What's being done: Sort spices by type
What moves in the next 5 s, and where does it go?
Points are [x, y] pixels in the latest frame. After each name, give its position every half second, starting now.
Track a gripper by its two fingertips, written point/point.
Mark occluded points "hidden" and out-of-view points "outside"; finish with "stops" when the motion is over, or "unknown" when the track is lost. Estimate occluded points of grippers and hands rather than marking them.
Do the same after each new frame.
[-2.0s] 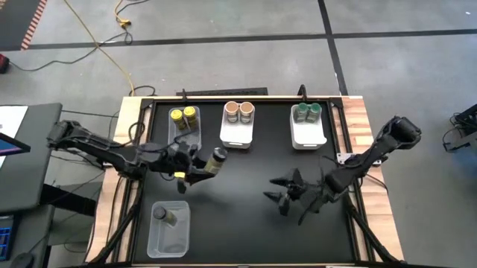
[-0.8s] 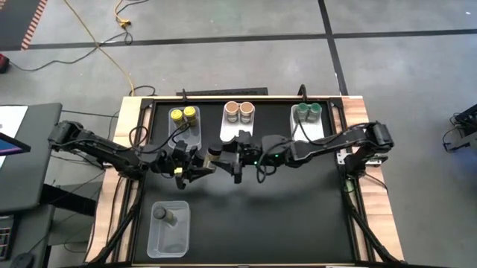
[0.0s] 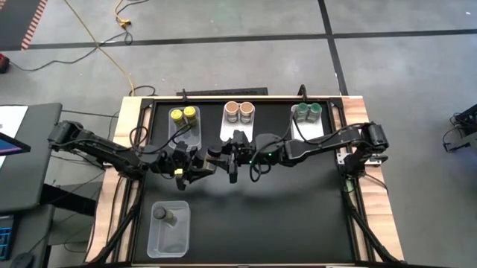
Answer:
black-capped spice jar: [212, 159] [230, 154] [249, 150] [259, 148] [256, 153] [255, 157] [255, 158] [254, 160] [251, 164] stops
robot's left gripper: [216, 164]/[213, 172] [217, 163]/[213, 174] [216, 158]/[215, 169] [218, 144]/[227, 157] [238, 150]/[247, 163] [243, 154]/[253, 167] [250, 153]/[260, 166] [252, 155]/[261, 169] [255, 159]/[263, 173] stops
robot's right gripper: [207, 159]/[209, 150] [210, 158]/[212, 149] [236, 139]/[243, 132] [254, 134]/[263, 130] [249, 139]/[258, 134] [249, 140]/[258, 135] [247, 145]/[256, 139] [246, 153]/[253, 145] [242, 166]/[247, 156] stops

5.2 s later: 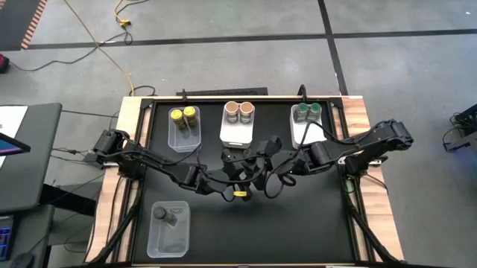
black-capped spice jar: [251, 165] [253, 169] [249, 182] [235, 183] [221, 185] [218, 189] [218, 190] [218, 189] [219, 188] [220, 187] [227, 185]
robot's left gripper: [255, 161]/[261, 171] [255, 169]/[259, 180] [247, 183]/[245, 193] [236, 191]/[232, 200] [222, 193]/[216, 199] [218, 199]/[211, 204] [218, 199]/[211, 204] [218, 199]/[211, 204] [219, 198]/[213, 203] [220, 196]/[215, 201] [222, 192]/[217, 201]
robot's right gripper: [242, 166]/[248, 154] [258, 163]/[267, 145] [282, 169]/[290, 152] [283, 194]/[289, 174] [254, 196]/[259, 174] [234, 195]/[233, 172] [225, 196]/[222, 173] [225, 194]/[222, 174] [223, 193]/[220, 177] [223, 192]/[221, 178] [227, 192]/[226, 179]

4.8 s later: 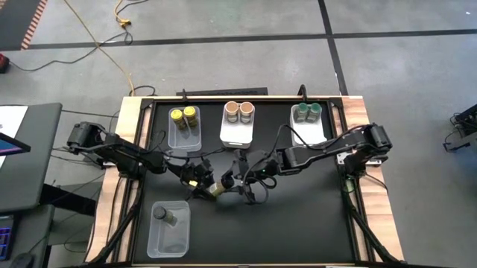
black-capped spice jar: [221, 187] [238, 182] hidden hidden hidden hidden hidden hidden [238, 187] [238, 187] hidden
robot's left gripper: [222, 194]/[217, 201] [223, 192]/[218, 200] [223, 191]/[218, 200] [221, 192]/[217, 201] [220, 193]/[217, 202] [220, 193]/[217, 202] [220, 193]/[217, 202] [220, 193]/[217, 202] [224, 188]/[221, 199] [230, 167]/[229, 184] [242, 163]/[243, 180]
robot's right gripper: [224, 192]/[222, 178] [239, 187]/[239, 174] [239, 186]/[240, 174] [235, 189]/[237, 177] [234, 191]/[237, 180] [237, 192]/[240, 180] [237, 193]/[241, 179] [238, 195]/[242, 176] [250, 183]/[255, 164] [277, 193]/[285, 175] [276, 195]/[284, 178]

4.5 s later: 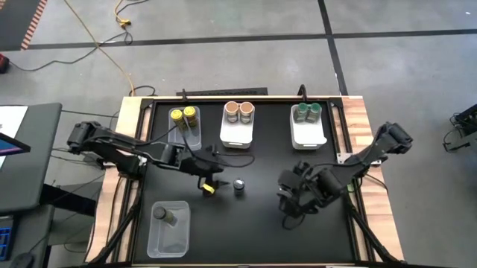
black-capped spice jar: [238, 187] hidden hidden hidden hidden hidden hidden hidden hidden hidden [170, 213]
robot's left gripper: [230, 167]/[229, 184] [242, 163]/[243, 180] [245, 169]/[249, 185] [240, 172]/[244, 187] [241, 177]/[245, 192] [238, 178]/[242, 192] [238, 180]/[241, 189] [239, 177]/[242, 188] [213, 187]/[217, 199] [181, 203]/[181, 217] [170, 208]/[169, 221]
robot's right gripper: [277, 193]/[285, 175] [276, 195]/[284, 178] [276, 194]/[285, 177] [276, 194]/[284, 177] [276, 195]/[284, 177] [275, 195]/[284, 178] [275, 195]/[283, 178] [279, 203]/[286, 185] [278, 214]/[283, 195] [265, 211]/[271, 193] [259, 201]/[268, 186]

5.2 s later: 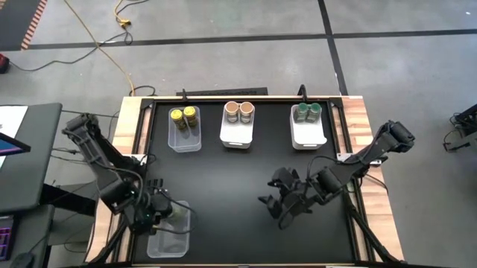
robot's left gripper: [169, 204]/[167, 216] [175, 203]/[174, 215] [180, 209]/[178, 221] [178, 209]/[177, 221] [179, 208]/[179, 220] [178, 208]/[178, 220] [179, 207]/[179, 219] [178, 208]/[179, 220] [178, 207]/[178, 218] stops

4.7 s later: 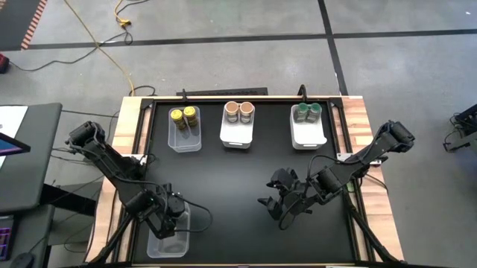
robot's left gripper: [177, 205]/[178, 220] [175, 205]/[176, 222] [177, 196]/[175, 213] [202, 165]/[200, 181] [191, 145]/[193, 159] [188, 148]/[188, 162] [189, 153]/[188, 168] stops
robot's right gripper: [258, 200]/[267, 186] [258, 201]/[267, 185] [258, 201]/[267, 185] [257, 198]/[265, 182] [256, 196]/[265, 181] [256, 195]/[265, 181] [257, 196]/[265, 180] [260, 188]/[268, 172] [258, 181]/[261, 165] [279, 168]/[280, 153] [292, 157]/[294, 144]

